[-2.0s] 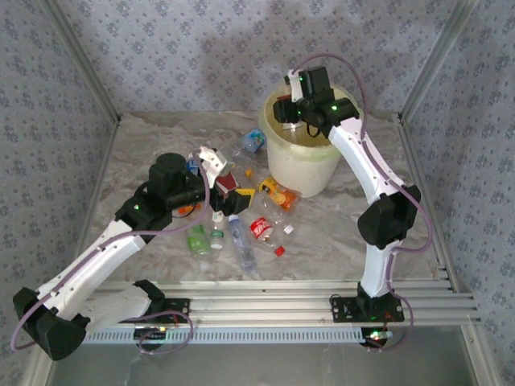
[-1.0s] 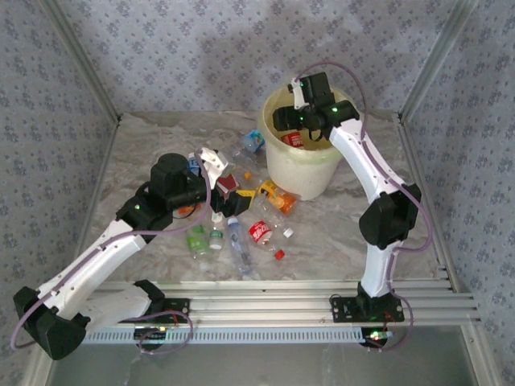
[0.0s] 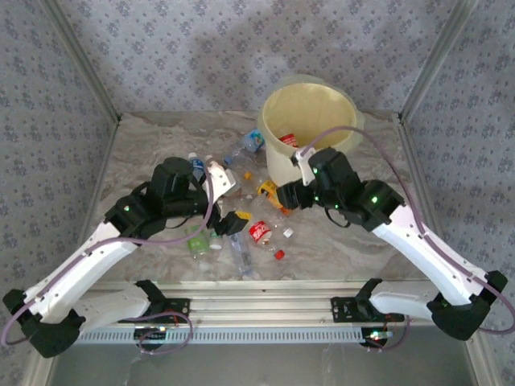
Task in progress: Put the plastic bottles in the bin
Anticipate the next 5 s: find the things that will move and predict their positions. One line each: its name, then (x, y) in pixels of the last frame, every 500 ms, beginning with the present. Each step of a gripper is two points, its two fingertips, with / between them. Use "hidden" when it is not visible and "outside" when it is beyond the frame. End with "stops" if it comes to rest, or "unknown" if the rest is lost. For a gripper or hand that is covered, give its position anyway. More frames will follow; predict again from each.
bluish clear bottle with white cap: (239, 245) (239, 245) (239, 245) (240, 245) (241, 245) (243, 239) (251, 211) (277, 156) (301, 112) (309, 106) (314, 120)
robot's left gripper: (233, 184)/(249, 214) (208, 209)/(226, 235) (201, 224)/(219, 249) (200, 225)/(218, 248) (203, 222)/(220, 243) (199, 218)/(218, 238) (204, 186)/(225, 205) (226, 160)/(246, 180) (236, 159)/(252, 180) (238, 166)/(254, 188) (238, 167)/(255, 188)
robot's right gripper: (279, 183)/(300, 176) (261, 224)/(279, 220) (238, 242)/(259, 242) (227, 246)/(249, 246) (230, 249)/(249, 249) (231, 246)/(247, 245) (244, 221)/(259, 218) (272, 161)/(288, 158) (295, 111)/(311, 111) (304, 108)/(319, 109) (310, 124)/(325, 125)

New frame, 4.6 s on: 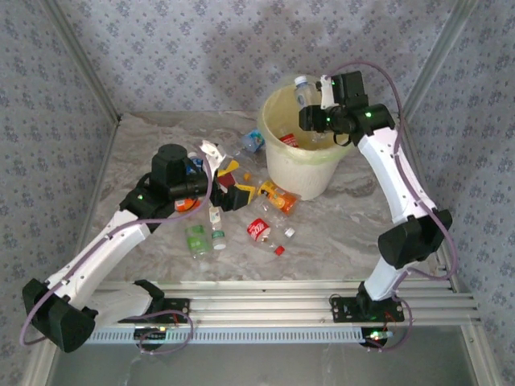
bluish clear bottle with white cap: (310, 110) (315, 122) (318, 133) (317, 141) (317, 149) stops
robot's left gripper: (238, 166)/(254, 188) (237, 167)/(254, 188) (238, 171)/(256, 194) (236, 171)/(254, 193) (232, 167)/(251, 188) (232, 168)/(252, 189) (227, 173)/(246, 197) (228, 182)/(245, 207) stops
robot's right gripper: (305, 113)/(320, 113) (309, 127)/(325, 128) (312, 135)/(328, 136) (310, 136)/(331, 137) (314, 123)/(337, 124) (312, 127)/(337, 125) (291, 178)/(312, 169) (282, 209)/(300, 201) (270, 216)/(286, 208) (269, 217)/(284, 208) (266, 220)/(282, 210)

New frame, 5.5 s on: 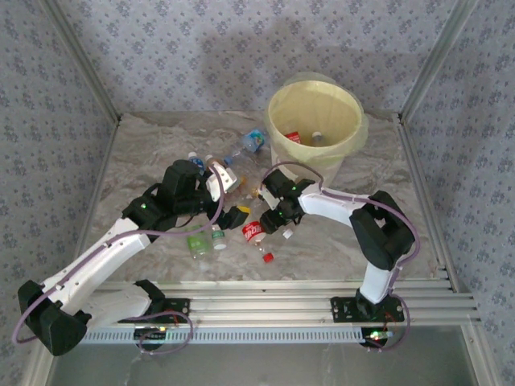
unlabelled clear bottle with white cap: (270, 216) (271, 215) (274, 207) (277, 170) (289, 144) (303, 119) (307, 114) (304, 123) (303, 130) (302, 134) hidden
robot's left gripper: (230, 185)/(248, 209) (230, 184)/(249, 208) (227, 178)/(246, 199) (221, 170)/(240, 190) (212, 164)/(232, 183) (212, 166)/(232, 185) (213, 167)/(233, 186) (214, 169)/(234, 188) stops
robot's right gripper: (266, 222)/(281, 213) (268, 220)/(282, 212) (269, 212)/(284, 204) (268, 180)/(285, 173) (293, 121)/(312, 117) (303, 103)/(321, 102) (296, 119)/(313, 120) (293, 133)/(309, 135) (292, 137)/(310, 139) (290, 136)/(311, 139) (291, 130)/(316, 132)

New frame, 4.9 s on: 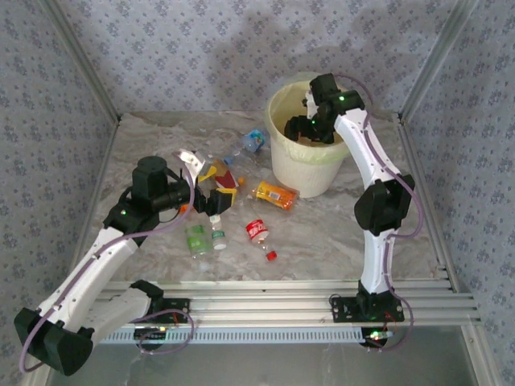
lime-green label bottle: (198, 243) (198, 243) (198, 243) (198, 243) (198, 243) (198, 243) (197, 243) (200, 234) (213, 218) (225, 214) (229, 211)
slim bottle with white and green label: (216, 224) (216, 224) (216, 224) (216, 224) (216, 224) (216, 224) (221, 223) (227, 221) stops
robot's left gripper: (216, 171)/(235, 190) (214, 170)/(234, 189) (206, 173)/(228, 190) (170, 206)/(200, 205) (168, 240)/(197, 234) (176, 238)/(203, 231) (182, 234)/(204, 228) (187, 227)/(202, 223) (201, 203)/(214, 196) (217, 202)/(227, 193) (219, 201)/(228, 191)
robot's right gripper: (291, 132)/(315, 135) (301, 115)/(329, 115) (283, 154)/(311, 146) (269, 201)/(295, 191) (265, 213)/(289, 203) (269, 218)/(292, 208) (270, 218)/(293, 208) (267, 218)/(289, 211) (246, 216)/(264, 214) (225, 214)/(243, 212) (224, 214)/(240, 213)

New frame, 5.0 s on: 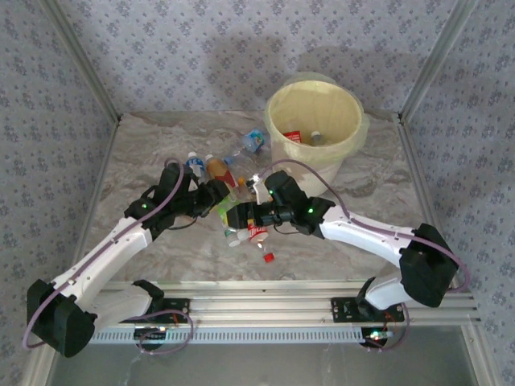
lime-green label bottle: (229, 211) (231, 212) (242, 209) (270, 196) (299, 170) (310, 137) (312, 110) (311, 116) (307, 128) (312, 133) (318, 137)
robot's left gripper: (219, 201)/(228, 191) (222, 202)/(231, 192) (219, 199)/(238, 183) (230, 169)/(249, 174) (237, 177)/(253, 193) (231, 179)/(249, 196) (235, 184)/(253, 202) (235, 184)/(254, 205) (232, 185)/(251, 206) (230, 184)/(250, 205) (223, 183)/(244, 205)
robot's right gripper: (224, 214)/(240, 213) (227, 214)/(239, 213) (232, 211)/(243, 210) (268, 202)/(280, 200) (298, 172)/(312, 168) (302, 138)/(319, 134) (306, 112)/(323, 109) (306, 117)/(321, 116) (302, 129)/(319, 128) (300, 127)/(321, 126) (304, 112)/(329, 109)

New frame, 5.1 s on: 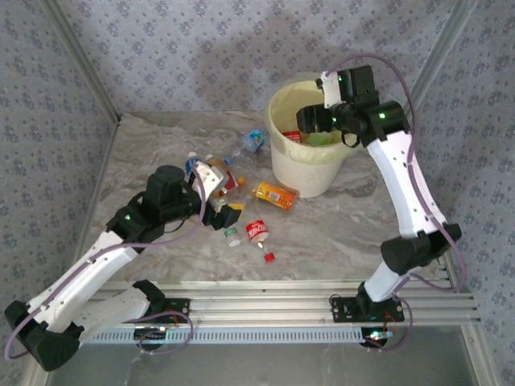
slim bottle with white and green label: (227, 221) (227, 221) (227, 221) (227, 221) (227, 221) (226, 221) (224, 220) (227, 196) (252, 164) (293, 128) (315, 112)
robot's left gripper: (220, 182)/(241, 205) (197, 197)/(219, 221) (195, 218)/(217, 238) (193, 222)/(215, 241) (194, 223)/(216, 242) (194, 223)/(216, 242) (193, 223)/(215, 242) (199, 202)/(220, 223) (222, 173)/(242, 196) (232, 172)/(249, 192) (231, 173)/(249, 194)
robot's right gripper: (303, 112)/(328, 108) (262, 153)/(283, 145) (223, 193)/(245, 186) (213, 210)/(234, 202) (210, 213)/(230, 205) (210, 215)/(230, 207) (212, 216)/(228, 209) (208, 192)/(225, 185) (237, 155)/(255, 148) (284, 112)/(304, 108) (311, 94)/(330, 94)

